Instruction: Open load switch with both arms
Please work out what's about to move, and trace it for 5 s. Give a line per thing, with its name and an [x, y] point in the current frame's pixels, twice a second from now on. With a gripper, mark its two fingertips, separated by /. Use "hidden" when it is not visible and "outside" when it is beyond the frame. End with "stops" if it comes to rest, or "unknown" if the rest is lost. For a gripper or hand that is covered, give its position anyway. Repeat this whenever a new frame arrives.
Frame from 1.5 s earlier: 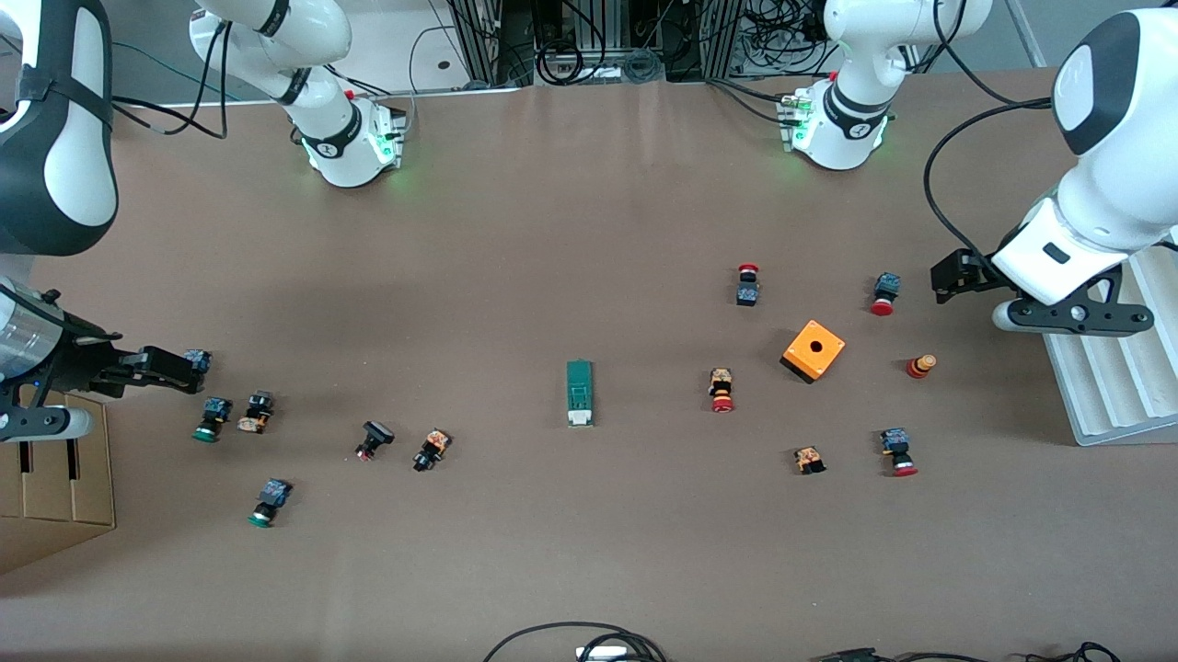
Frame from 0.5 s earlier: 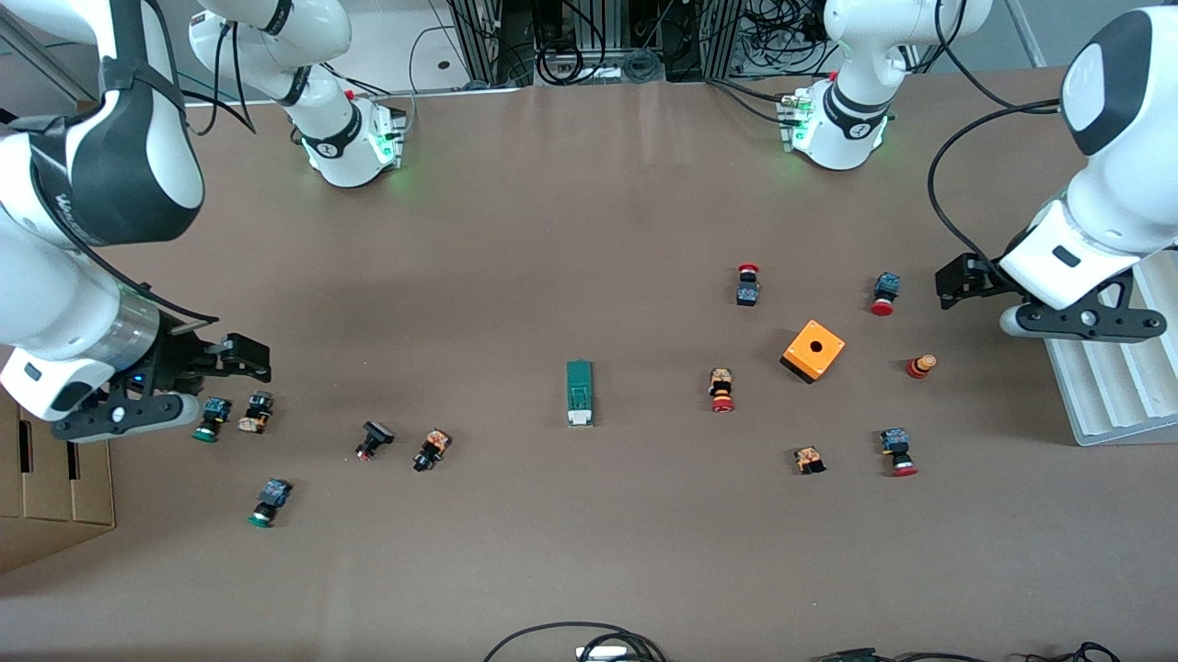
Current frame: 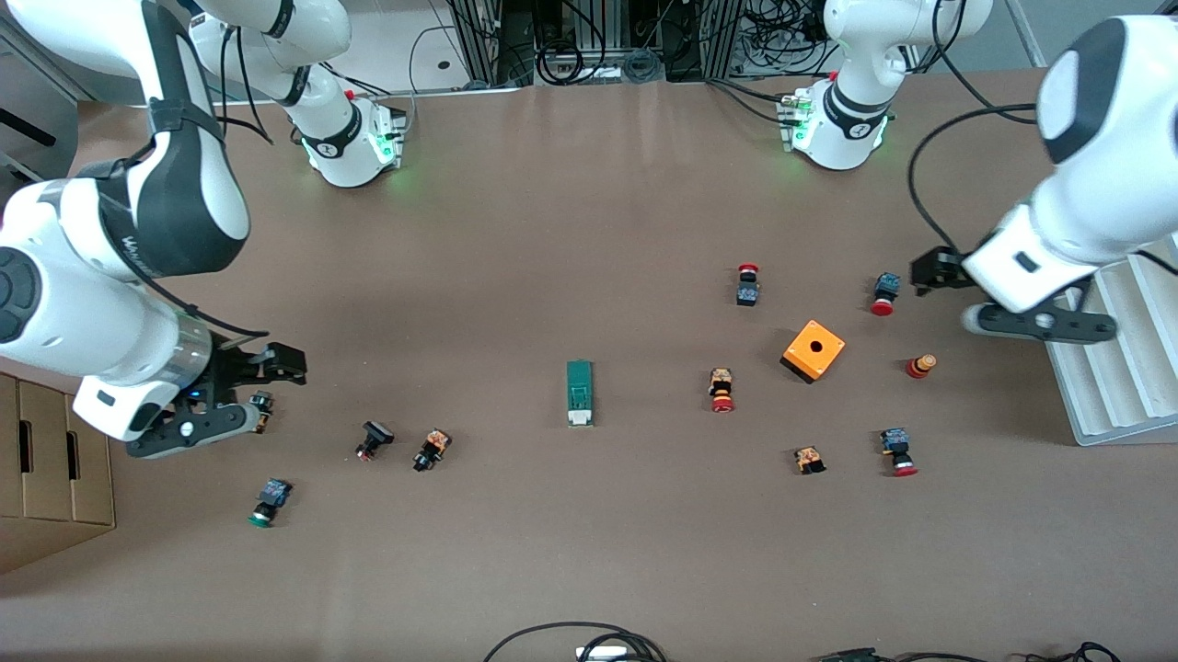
robot's left gripper: [919, 290]/[993, 297] [795, 270]/[866, 268] [676, 276]/[741, 267] [601, 288]/[660, 275] [558, 295]/[610, 277] [541, 311]/[590, 298] [538, 325]/[587, 317] [549, 337]/[596, 333] [553, 361]/[598, 358] [553, 366]/[598, 362] [555, 375]/[601, 372]
robot's right gripper: [239, 399]/[301, 380] [285, 410]/[341, 392] [298, 433]/[352, 412] [336, 454]/[389, 425] [382, 464]/[433, 432] [410, 460]/[458, 425] [455, 452]/[499, 414] [482, 457]/[520, 413] [512, 453]/[542, 407] [532, 448]/[556, 401] [547, 440]/[567, 394]

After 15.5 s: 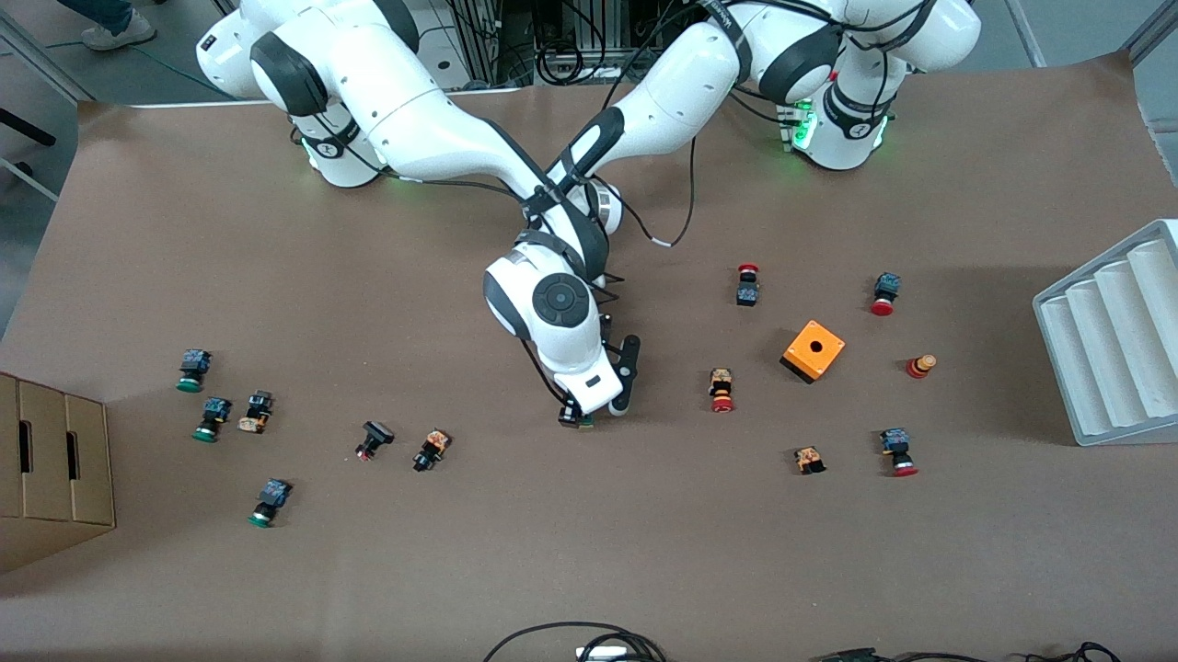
robot's right gripper: [578, 418]/[585, 386] [577, 410]/[584, 379] [577, 405]/[584, 374] [577, 404]/[583, 373] [576, 397]/[582, 367] [574, 394]/[580, 364] [574, 390]/[579, 362] [574, 388]/[579, 361] [575, 387]/[579, 361] stops

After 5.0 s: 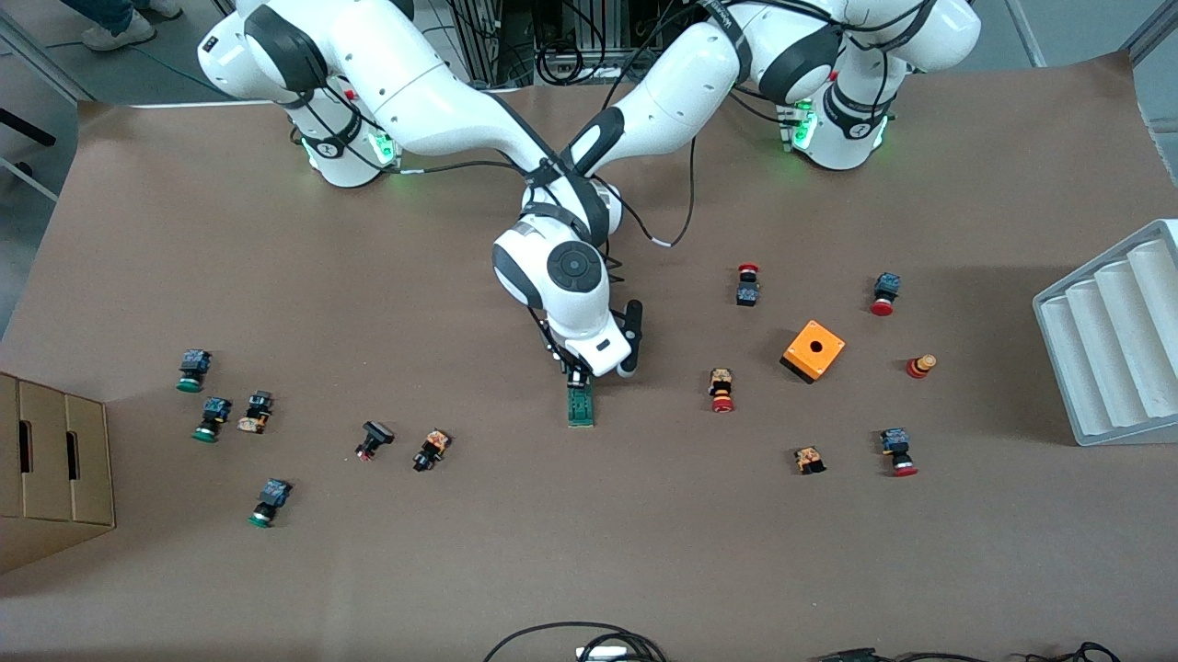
robot's left gripper: [563, 376]/[592, 374] [563, 376]/[592, 374] [563, 376]/[592, 374] [563, 376]/[592, 374] [563, 376]/[592, 374] [563, 376]/[592, 374] [562, 376]/[595, 373] [552, 372]/[598, 368] [542, 363]/[587, 361] [545, 356]/[589, 355] [569, 373]/[614, 379]
robot's right gripper: [582, 382]/[586, 357] [582, 382]/[585, 357] [582, 383]/[586, 356] [581, 388]/[589, 350] [574, 390]/[598, 348] [553, 398]/[596, 359] [474, 440]/[530, 406] [412, 457]/[474, 429] [328, 453]/[391, 435] [242, 446]/[306, 436] [196, 434]/[263, 427]

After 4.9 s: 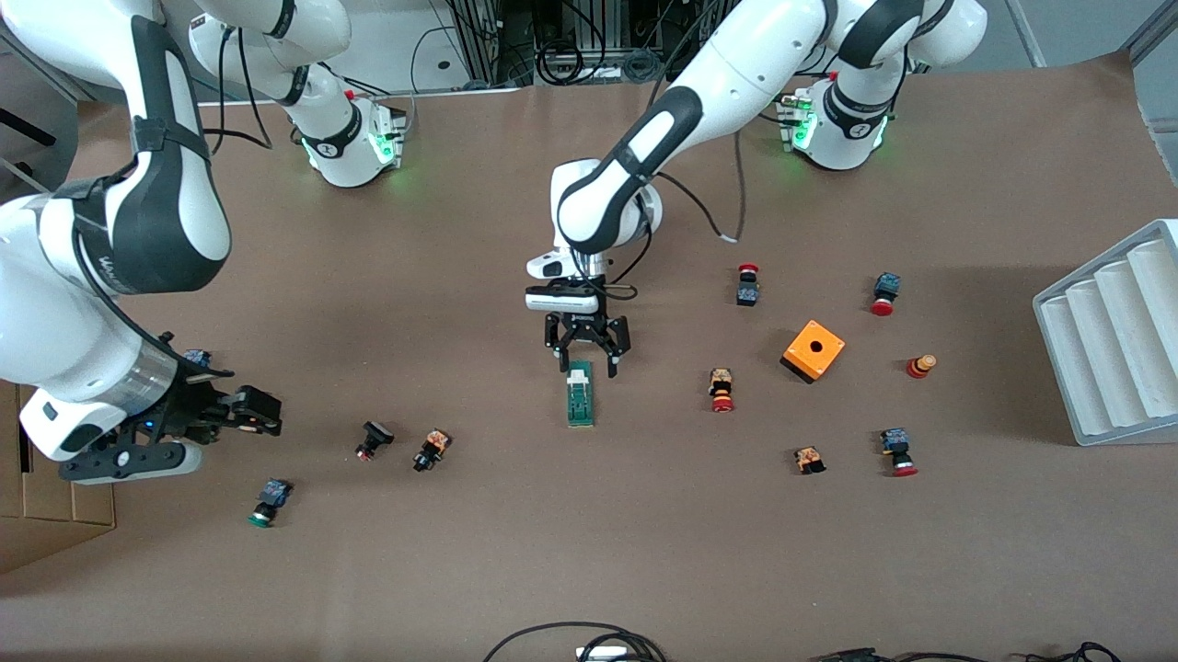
robot's left gripper: [566, 374]/[610, 379] [576, 362]/[619, 372] [601, 353]/[647, 374] [644, 329]/[697, 353] [728, 337]/[792, 361] [832, 339]/[909, 353] [898, 343]/[974, 355] [942, 343]/[1018, 348] [975, 313]/[1050, 311] [964, 311]/[1038, 310] [963, 310]/[1037, 309]
robot's right gripper: [209, 438]/[274, 430] [138, 423]/[207, 416] [129, 416]/[199, 409] [144, 415]/[214, 405] [113, 412]/[182, 402] [121, 389]/[188, 379] [106, 388]/[177, 379] stops

